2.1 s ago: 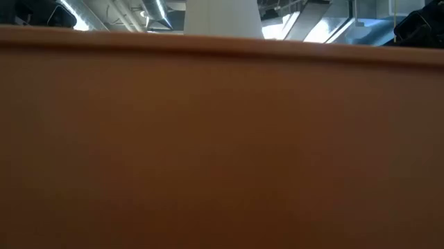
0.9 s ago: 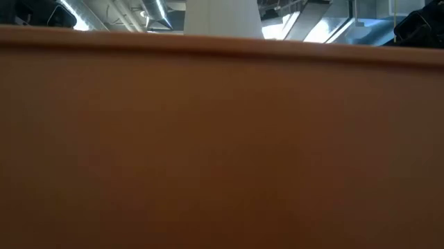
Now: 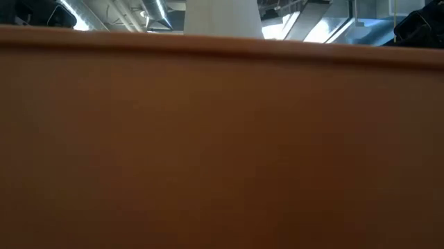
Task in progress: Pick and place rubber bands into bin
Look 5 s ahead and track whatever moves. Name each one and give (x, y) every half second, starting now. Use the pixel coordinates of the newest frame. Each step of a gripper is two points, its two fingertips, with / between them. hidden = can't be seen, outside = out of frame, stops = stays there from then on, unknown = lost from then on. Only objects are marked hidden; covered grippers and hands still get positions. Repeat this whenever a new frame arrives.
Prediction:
right gripper: (361, 59)/(385, 73) (352, 42)/(375, 55) (323, 28)/(357, 39) (310, 67)/(346, 73) (314, 97)/(347, 99) (312, 122)/(339, 122) (316, 135)/(331, 135) (322, 111)/(327, 111) (320, 53)/(325, 53) outside outside

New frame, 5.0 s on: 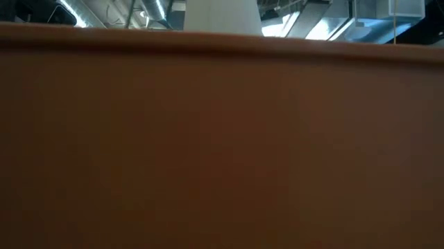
orange plastic bin: (222, 142) (222, 136) (222, 107) (218, 152) stops
left gripper: (114, 51)/(87, 62) (114, 51)/(87, 62) (114, 51)/(87, 62) (114, 51)/(87, 62) (114, 51)/(87, 62) (114, 51)/(87, 62) (115, 52)/(87, 63) (116, 52)/(88, 63) (117, 55)/(89, 65) (118, 59)/(90, 69) (132, 78)/(101, 86)
right gripper: outside (201, 90)/(215, 90) outside (156, 104)/(173, 104) (289, 46)/(296, 46) (358, 47)/(363, 47) (383, 93)/(391, 93) (389, 101)/(399, 101) (390, 107)/(400, 107) (386, 113)/(396, 113) (379, 120)/(390, 120)

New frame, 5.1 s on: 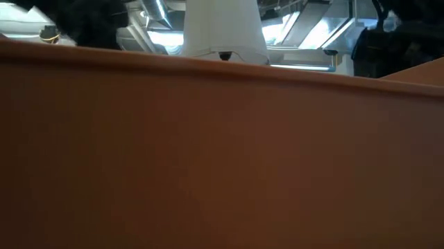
left gripper: (135, 83)/(104, 90) (129, 112)/(96, 115) (115, 134)/(82, 134) (101, 142)/(92, 142) (109, 100)/(103, 100) (200, 36)/(195, 36) (227, 25)/(219, 28) (232, 27)/(221, 34) (243, 32)/(234, 36) (183, 48)/(179, 48) (132, 72)/(127, 72)
right gripper: (378, 121)/(388, 121) (361, 115)/(371, 118) (361, 118)/(371, 122) (361, 121)/(371, 124) (361, 121)/(371, 124) (361, 124)/(371, 127) (362, 124)/(372, 128) (363, 124)/(374, 128) (364, 124)/(375, 128) (359, 124)/(369, 128) (343, 137)/(359, 138)

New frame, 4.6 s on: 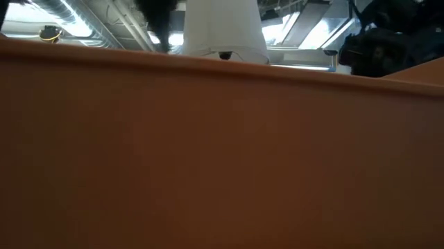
orange plastic bin: (218, 152) (218, 152) (218, 152) (218, 152) (218, 152) (218, 152) (218, 150) (217, 139) (219, 127) stops
left gripper: (167, 51)/(163, 51) (123, 78)/(118, 78) (101, 93)/(94, 93) (117, 91)/(110, 91) (104, 92)/(97, 92) (89, 90)/(82, 90) (87, 86)/(80, 86) stops
right gripper: (357, 124)/(368, 128) (340, 140)/(357, 141) (331, 154)/(347, 154) (343, 151)/(351, 151) (363, 120)/(368, 120) (347, 108)/(355, 108) (330, 116)/(341, 116) (383, 120)/(398, 120) (355, 116)/(379, 116) (319, 107)/(360, 107) (250, 90)/(322, 90)

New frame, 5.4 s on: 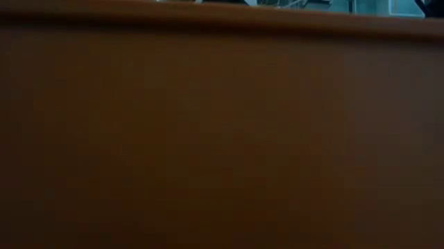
orange plastic bin: (219, 127) (221, 149) stops
left gripper: (87, 83)/(80, 83) (116, 72)/(76, 83) (121, 69)/(76, 83) (111, 83)/(73, 86) (121, 97)/(83, 97) (123, 90)/(55, 88) (124, 83)/(28, 78) (125, 76)/(0, 69) (132, 73)/(0, 66) (134, 81)/(73, 78) (138, 80)/(132, 80)
right gripper: (194, 76)/(291, 76) (144, 58)/(264, 61) (244, 36)/(250, 37) (312, 73)/(323, 73) (371, 107)/(382, 107) (361, 106)/(371, 106) (350, 105)/(361, 105) (340, 104)/(350, 104) stops

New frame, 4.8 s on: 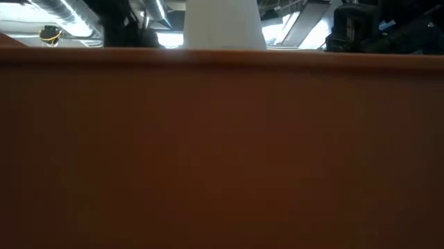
red rubber band: hidden hidden (228, 31) (215, 32) (163, 54) hidden hidden hidden hidden hidden hidden
left gripper: (135, 86)/(128, 86) (142, 69)/(137, 71) (232, 6)/(226, 8) outside (169, 46)/(158, 46) (177, 76)/(149, 76) (179, 30)/(173, 30) (139, 80)/(128, 83) (127, 76)/(116, 80) (114, 73)/(104, 77) (114, 73)/(104, 77)
right gripper: (340, 104)/(350, 104) (340, 102)/(350, 104) (340, 100)/(350, 104) (344, 103)/(355, 106) (347, 104)/(357, 107) (347, 104)/(357, 107) (347, 104)/(357, 107) (375, 93)/(385, 95) (373, 99)/(383, 100) (371, 104)/(382, 104) (368, 111)/(378, 111)

